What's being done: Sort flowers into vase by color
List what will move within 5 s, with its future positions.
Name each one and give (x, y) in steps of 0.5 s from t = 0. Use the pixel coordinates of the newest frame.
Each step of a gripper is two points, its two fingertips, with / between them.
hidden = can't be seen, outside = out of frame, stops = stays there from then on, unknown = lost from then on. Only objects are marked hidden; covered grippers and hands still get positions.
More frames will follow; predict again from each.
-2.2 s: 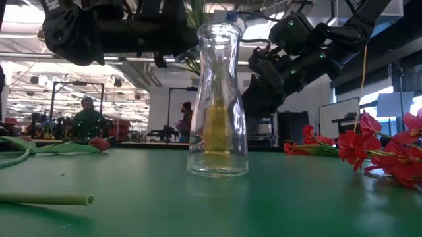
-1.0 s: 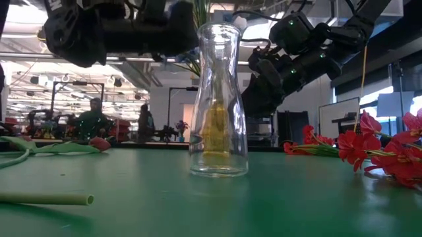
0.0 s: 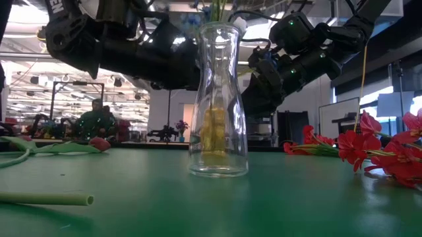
red flower bunch: (390, 150) (390, 150) (390, 150) (390, 150) (390, 150) (390, 150) (390, 150) (390, 150) (386, 149) (381, 147) (376, 145)
robot's left gripper: (204, 83)/(212, 81) (184, 76)/(194, 72) (146, 74)/(150, 63) (97, 105)/(99, 95) (92, 91)/(90, 74) (97, 68)/(93, 47) (100, 64)/(96, 42) (100, 64)/(97, 42) (108, 67)/(108, 48) (111, 69)/(111, 50) (111, 69)/(111, 50)
robot's right gripper: (229, 110)/(233, 116) (229, 111)/(233, 116) (262, 115)/(264, 118) (305, 102)/(307, 107) (349, 93)/(342, 99) (397, 86)/(383, 101) outside/(420, 138) outside outside outside outside

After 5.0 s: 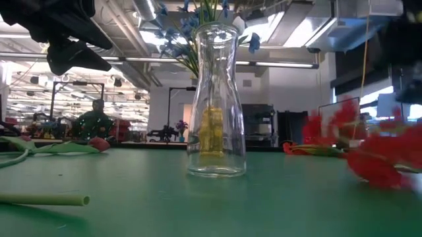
red flower bunch: (376, 145) (275, 38) (207, 11) (208, 22) (213, 35) (219, 44) (215, 46) stops
red flower bunch: (323, 147) (323, 147) (323, 147) (323, 147) (323, 147) (323, 147) (323, 147) (323, 147) (323, 147) (317, 146) (313, 67)
robot's right gripper: outside outside outside outside outside (306, 6)/(300, 29) (316, 72)/(326, 75) (320, 125)/(336, 125) (317, 150)/(333, 149) (320, 157)/(326, 156) (301, 96)/(301, 96)

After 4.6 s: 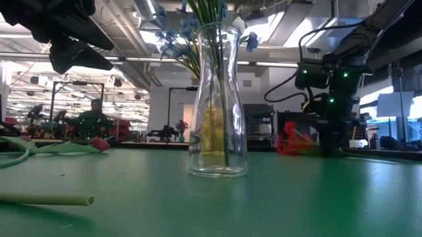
red flower bunch: (315, 145) (312, 47) hidden hidden hidden (222, 25) (220, 43) stops
robot's left gripper: (112, 68)/(113, 50) (113, 68)/(113, 50) (116, 64)/(116, 46) (115, 62)/(114, 41) (117, 64)/(117, 45) (117, 65)/(117, 45) (110, 56)/(109, 32) (59, 70)/(66, 54) outside/(27, 117) (17, 138)/(48, 134) outside/(26, 154)
robot's right gripper: (321, 154)/(322, 154) (295, 66)/(295, 67) outside outside outside outside outside outside outside outside outside/(289, 5)

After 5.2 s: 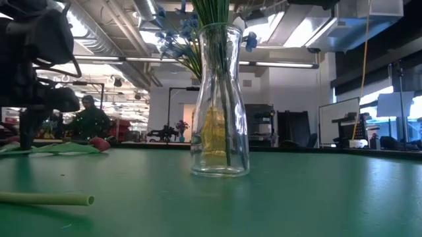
red tulip: (8, 145) (52, 92) (96, 39) (163, 12) (224, 11) (226, 21) (225, 24) stops
robot's left gripper: outside/(24, 154) (36, 144)/(37, 144) (142, 29)/(142, 29) outside outside outside outside outside outside outside outside

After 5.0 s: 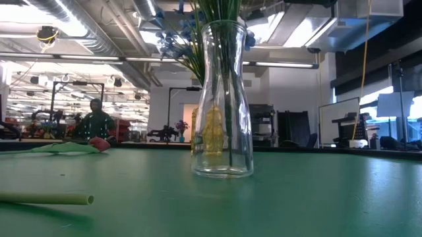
red tulip: (67, 147) (67, 147) (67, 147) (67, 147) (67, 147) (69, 147) (76, 145) hidden hidden hidden hidden
robot's left gripper: outside outside outside (76, 71)/(89, 67) (28, 113)/(37, 120) (35, 151)/(48, 156) (51, 155)/(59, 156) (129, 71)/(129, 71) outside outside outside
robot's right gripper: outside/(285, 4) outside/(285, 3) outside/(285, 4) outside/(285, 4) outside/(286, 6) outside/(286, 8) outside/(286, 8) outside/(286, 8) outside/(288, 13) stops

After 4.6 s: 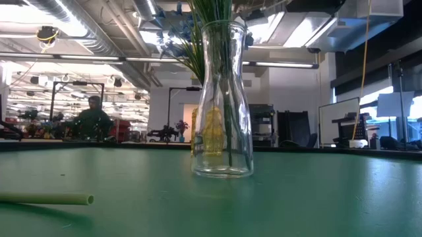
clear glass vase: (223, 105) (223, 105) (223, 105) (221, 104) (217, 104) (212, 104) stops
red tulip: (223, 26) (224, 35) (225, 40) (223, 41) (220, 42) (216, 43) stops
red tulip: hidden hidden (223, 42) (222, 46) (218, 47) (215, 49) stops
robot's left gripper: outside outside outside outside outside outside outside outside (35, 5)/outside outside outside
robot's right gripper: outside/(288, 13) outside/(288, 14) outside/(287, 18) outside/(285, 12) outside/(282, 5) stops

